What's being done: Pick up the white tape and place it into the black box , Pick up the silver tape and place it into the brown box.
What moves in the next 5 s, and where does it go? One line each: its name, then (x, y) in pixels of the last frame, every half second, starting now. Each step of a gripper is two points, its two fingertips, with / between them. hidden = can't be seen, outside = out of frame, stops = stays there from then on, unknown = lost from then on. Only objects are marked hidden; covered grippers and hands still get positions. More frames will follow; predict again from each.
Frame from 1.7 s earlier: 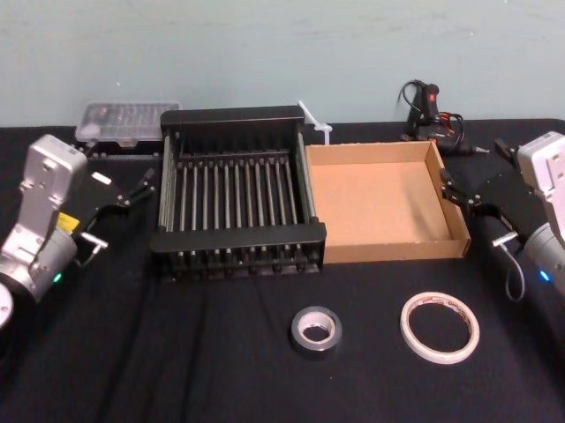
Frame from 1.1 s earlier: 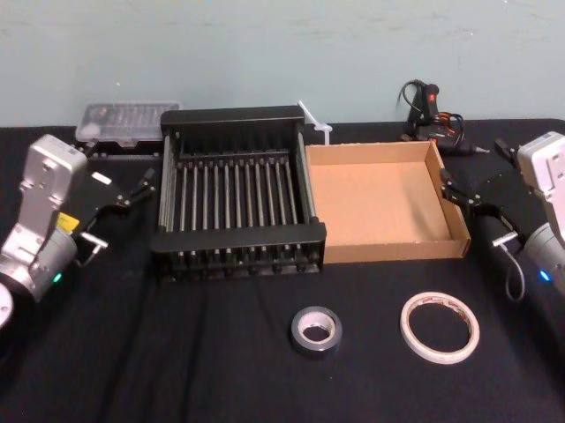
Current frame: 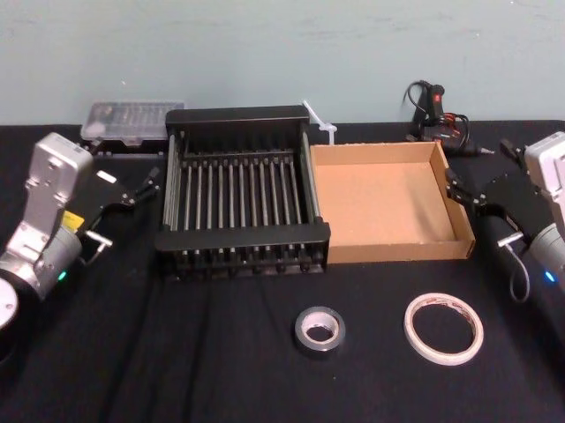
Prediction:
robot's right gripper: (449, 168)/(501, 143) (455, 166)/(508, 141) (463, 197)/(517, 167) (459, 250)/(508, 219) (453, 281)/(499, 252) (446, 297)/(489, 271) (441, 306)/(484, 280) (438, 310)/(480, 283) stops

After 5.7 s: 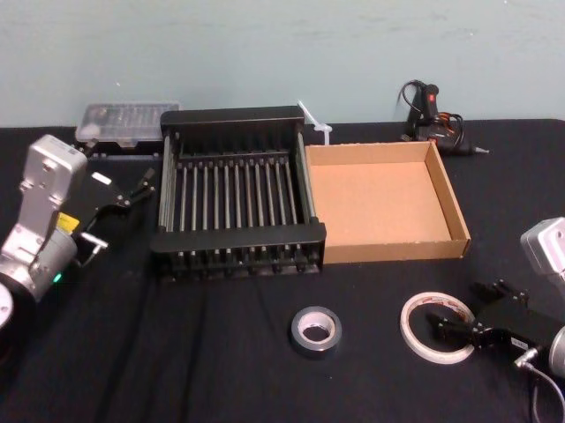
white tape roll: (441, 329) (441, 329) (441, 329) (441, 328) (440, 326) (434, 303) (420, 263) (388, 224) (344, 194) (307, 184) (278, 179)
robot's right gripper: (437, 313)/(478, 286) (439, 311)/(474, 288) (450, 304)/(465, 295) (458, 302)/(462, 299) (458, 302)/(462, 299) (453, 284)/(458, 281) (440, 236)/(445, 233) (406, 198)/(410, 195) (360, 168)/(364, 165) (321, 156)/(325, 153) (295, 151)/(299, 147)

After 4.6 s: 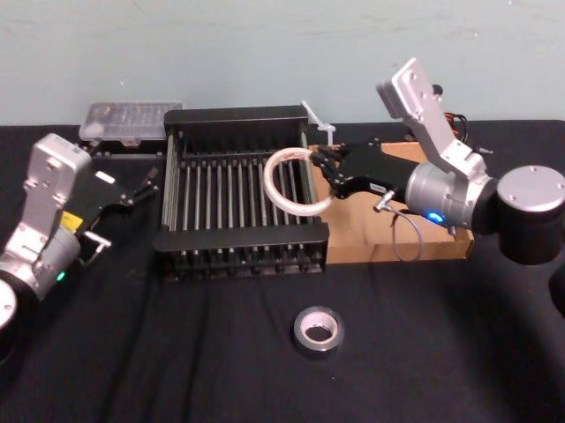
white tape roll: (299, 182) (273, 178) (267, 175) (268, 192) (267, 221) stops
robot's right gripper: (314, 155)/(318, 151) (291, 151)/(295, 147) (285, 148)/(288, 145) (282, 151)/(290, 143) (273, 159)/(297, 135) (274, 160)/(309, 126) (309, 169)/(346, 133) (343, 223)/(379, 184) (337, 278)/(369, 237) (327, 301)/(355, 260) (320, 316)/(347, 275)

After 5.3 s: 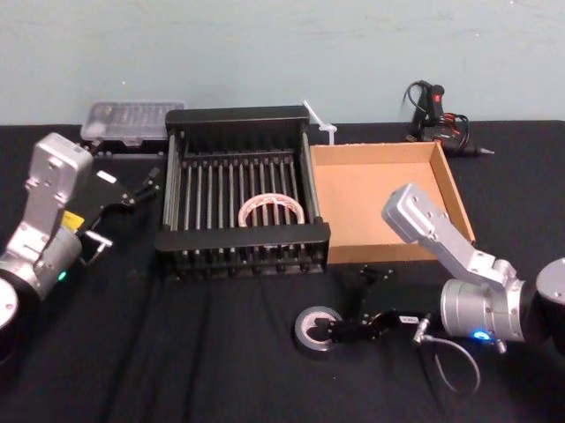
silver tape roll: (318, 332) (318, 332) (318, 332) (318, 332) (318, 332) (320, 328) (322, 325) (333, 305) (362, 260) (391, 215) (401, 198)
robot's right gripper: (316, 321)/(343, 280) (315, 325)/(341, 283) (313, 324)/(339, 284) (312, 325)/(338, 285) (315, 320)/(335, 289) (322, 310)/(330, 298) (325, 308)/(329, 301) (332, 292)/(337, 285) (375, 236)/(381, 230) (405, 197)/(412, 192) (413, 183)/(420, 179)

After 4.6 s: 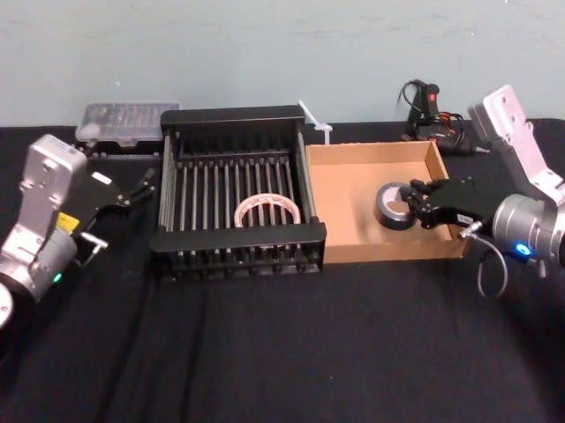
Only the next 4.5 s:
silver tape roll: (397, 206) (402, 197) (403, 198) (404, 208) (404, 218) (404, 224) stops
robot's right gripper: (409, 191)/(416, 187) (413, 183)/(420, 179) (412, 184)/(419, 180) (404, 187)/(423, 177) (394, 192)/(433, 172) (415, 168)/(464, 146) (445, 176)/(500, 156) stops

